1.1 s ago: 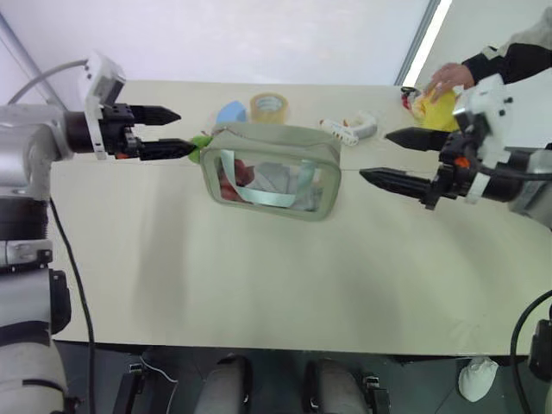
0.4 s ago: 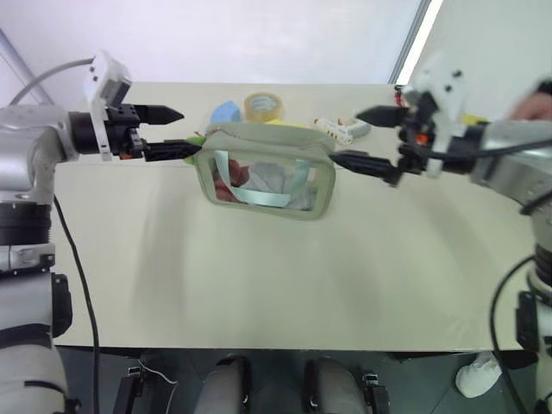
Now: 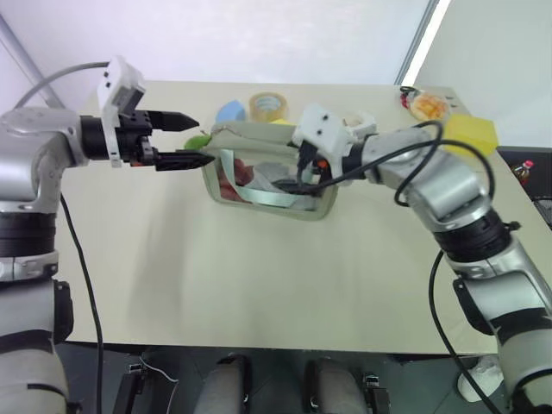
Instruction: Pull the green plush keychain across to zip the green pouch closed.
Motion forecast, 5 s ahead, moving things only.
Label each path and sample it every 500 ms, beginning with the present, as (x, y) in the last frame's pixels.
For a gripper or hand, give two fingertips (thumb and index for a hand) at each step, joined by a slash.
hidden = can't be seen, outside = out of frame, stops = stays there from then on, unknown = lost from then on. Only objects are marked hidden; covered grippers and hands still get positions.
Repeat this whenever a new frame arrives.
green zippered pouch: (271, 170) (287, 166) (277, 168) (274, 169) (271, 170) (270, 170) (268, 170) (267, 170) (269, 170) (270, 169) (274, 169)
green plush keychain: (198, 145) (213, 153) (203, 151) (201, 152) (200, 146) (228, 135) (250, 133) (253, 134) (257, 135) (259, 136) (297, 130)
left gripper: (199, 124)/(216, 158) (188, 136)/(206, 169) (185, 131)/(204, 162) (171, 130)/(191, 153) (193, 138)/(203, 150) (224, 134)/(227, 138) (223, 126)/(229, 143) (214, 140)/(220, 153) (220, 155)/(224, 158) (222, 157)/(226, 160) (226, 158)/(229, 161)
right gripper: (287, 144)/(271, 183) (321, 135)/(307, 160) (309, 144)/(302, 176) (335, 155)/(322, 183) (327, 167)/(320, 175) (322, 170)/(317, 176) (320, 169)/(315, 175) (318, 169)/(313, 174) (315, 128)/(306, 149) (282, 114)/(272, 143) (298, 124)/(291, 145)
human hand: outside outside outside (521, 149)/(518, 155) (522, 166)/(526, 174) outside outside (517, 158)/(523, 165) (524, 156)/(530, 164) outside outside

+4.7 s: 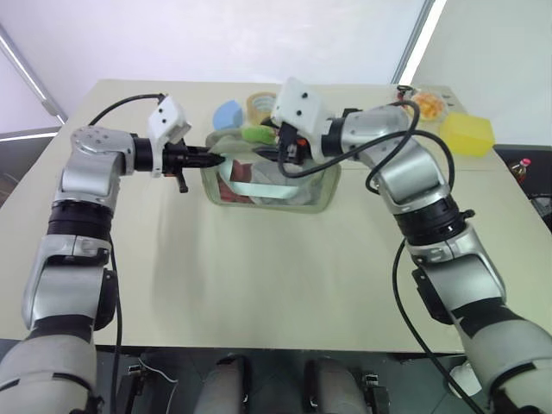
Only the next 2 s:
green zippered pouch: (271, 169) (277, 169) (283, 169) stops
green plush keychain: (260, 135) (323, 127) (386, 118) (364, 166) (355, 188)
left gripper: (223, 157)/(226, 160) (228, 158)/(231, 161) (233, 160)/(236, 163) (220, 155)/(228, 173) (193, 141)/(207, 170)
right gripper: (260, 123)/(252, 150) (323, 125)/(317, 141) (385, 127)/(382, 132) (381, 147)/(366, 164) (406, 132)/(377, 167)

